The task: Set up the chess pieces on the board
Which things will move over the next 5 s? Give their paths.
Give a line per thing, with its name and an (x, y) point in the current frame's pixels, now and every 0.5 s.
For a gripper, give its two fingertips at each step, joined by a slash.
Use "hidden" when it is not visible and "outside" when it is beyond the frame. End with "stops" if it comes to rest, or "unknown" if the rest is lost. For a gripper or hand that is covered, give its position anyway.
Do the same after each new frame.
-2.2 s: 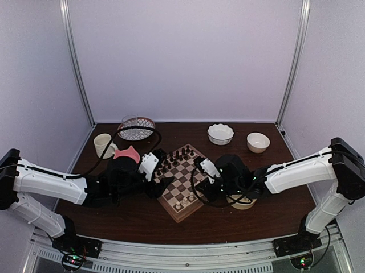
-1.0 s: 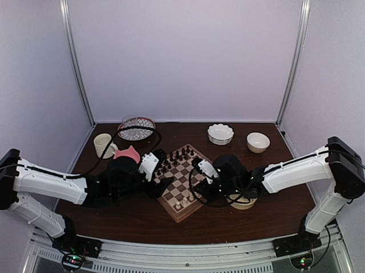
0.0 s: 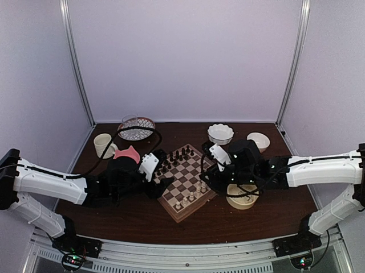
white pawn: hidden hidden hidden hidden hidden (205, 169) hidden hidden hidden (175, 177) hidden
robot's left gripper: (160, 167)/(173, 179) (162, 166)/(174, 178) (162, 167)/(175, 180) (162, 167)/(175, 180) (165, 169)/(176, 182) (165, 167)/(176, 179) (174, 174)/(180, 183) (181, 182)/(184, 188) (182, 183)/(183, 185) (176, 179)/(177, 182) (173, 179)/(175, 181)
robot's right gripper: (200, 176)/(207, 171) (235, 185)/(242, 181) (241, 190)/(246, 187) (242, 189)/(244, 188) (243, 176)/(245, 175) (212, 163)/(213, 162) (181, 172)/(182, 171) (176, 176)/(176, 175) (174, 177)/(175, 176) (189, 172)/(193, 166) (203, 166)/(209, 161)

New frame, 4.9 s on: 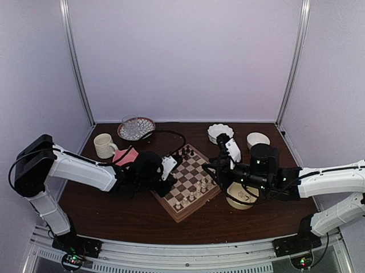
robot's left gripper: (174, 179)/(176, 181) (173, 183)/(175, 185) (174, 183)/(177, 186) (172, 183)/(177, 188) (173, 179)/(179, 186) (174, 174)/(183, 182) (174, 176)/(183, 182) (173, 178)/(180, 183) (175, 180)/(178, 183) (172, 178)/(174, 180) (177, 176)/(179, 179)
robot's right gripper: (202, 166)/(209, 161) (204, 167)/(211, 161) (204, 167)/(211, 161) (204, 167)/(211, 161) (204, 167)/(211, 161) (203, 168)/(210, 163) (204, 167)/(211, 161) (205, 166)/(211, 160) (204, 166)/(211, 160) (196, 170)/(201, 165) (185, 178)/(189, 173)

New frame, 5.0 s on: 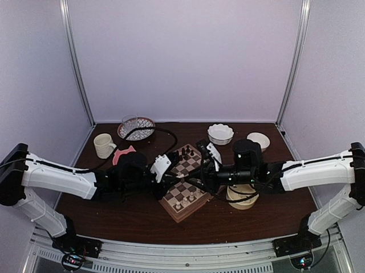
robot's left gripper: (177, 177)/(179, 180) (181, 178)/(183, 181) (182, 178)/(184, 181) (175, 171)/(184, 184) (151, 157)/(164, 168) (144, 155)/(158, 164) (146, 157)/(159, 166) stops
robot's right gripper: (185, 179)/(189, 174) (185, 179)/(189, 175) (185, 179)/(186, 177) (187, 175)/(188, 174) (182, 176)/(183, 175) (190, 181)/(191, 180) (192, 184)/(193, 182) (191, 187)/(193, 186) stops

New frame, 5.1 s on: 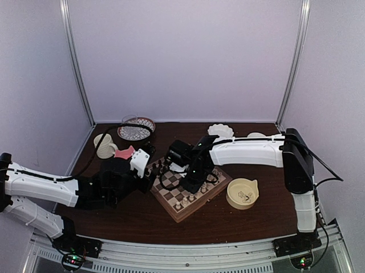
white pawn: (247, 198) (247, 198) (247, 198) (247, 198) (247, 198) hidden hidden hidden (244, 200) hidden (237, 178)
robot's left gripper: (147, 159)/(160, 168) (146, 157)/(159, 166) (147, 158)/(160, 168) (149, 160)/(162, 171) (151, 160)/(163, 171) (151, 160)/(163, 171) (153, 162)/(166, 173) (154, 162)/(166, 173) (154, 163)/(166, 173) (154, 162)/(166, 173) (157, 164)/(169, 174)
robot's right gripper: (191, 188)/(194, 184) (188, 182)/(192, 177) (223, 172)/(228, 167) (240, 190)/(245, 186) (241, 197)/(246, 193) (241, 190)/(242, 190) (242, 188)/(248, 185) (243, 199)/(251, 195) (239, 196)/(242, 195) (240, 188)/(241, 187) (241, 175)/(242, 175)

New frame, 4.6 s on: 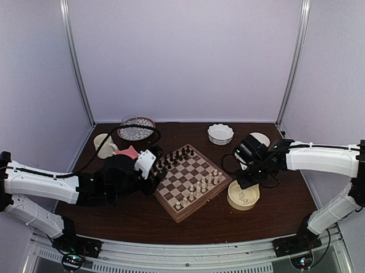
white pawn: hidden (237, 178) hidden hidden hidden hidden hidden (170, 187) (170, 187) (170, 187) hidden
robot's left gripper: (154, 162)/(166, 173) (158, 164)/(170, 174) (152, 161)/(163, 166) (136, 160)/(148, 163) (135, 164)/(148, 166) (136, 164)/(149, 166) (138, 163)/(151, 166) (151, 162)/(163, 167) (162, 175)/(175, 181) (164, 183)/(172, 187) (167, 184)/(172, 188)
robot's right gripper: (241, 182)/(242, 181) (233, 172)/(234, 171) (185, 167)/(186, 166) (167, 179)/(168, 179) (165, 181)/(166, 180) (167, 184)/(169, 182) (167, 185)/(171, 182) (180, 167)/(186, 162) (219, 158)/(229, 153) (224, 154)/(234, 151) (223, 154)/(233, 151)

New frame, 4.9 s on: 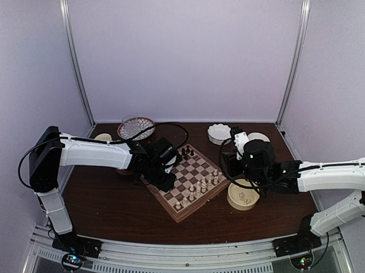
white pawn: hidden hidden (173, 188) (176, 188) (182, 190) (186, 193) stops
robot's left gripper: (166, 184)/(173, 188) (167, 184)/(172, 187) (170, 184)/(172, 186) (174, 186)/(176, 187) (183, 184)/(185, 186) (186, 188)/(187, 190) (187, 189)/(189, 191) (185, 189)/(189, 192) (182, 185)/(188, 190) (150, 165)/(167, 175) (142, 165)/(162, 174)
robot's right gripper: (223, 154)/(233, 151) (222, 155)/(233, 152) (221, 155)/(232, 151) (221, 156)/(231, 152) (221, 156)/(231, 152) (221, 157)/(231, 153) (220, 157)/(230, 153) (220, 157)/(230, 153) (220, 157)/(230, 153) (223, 156)/(241, 151) (230, 159)/(248, 153)

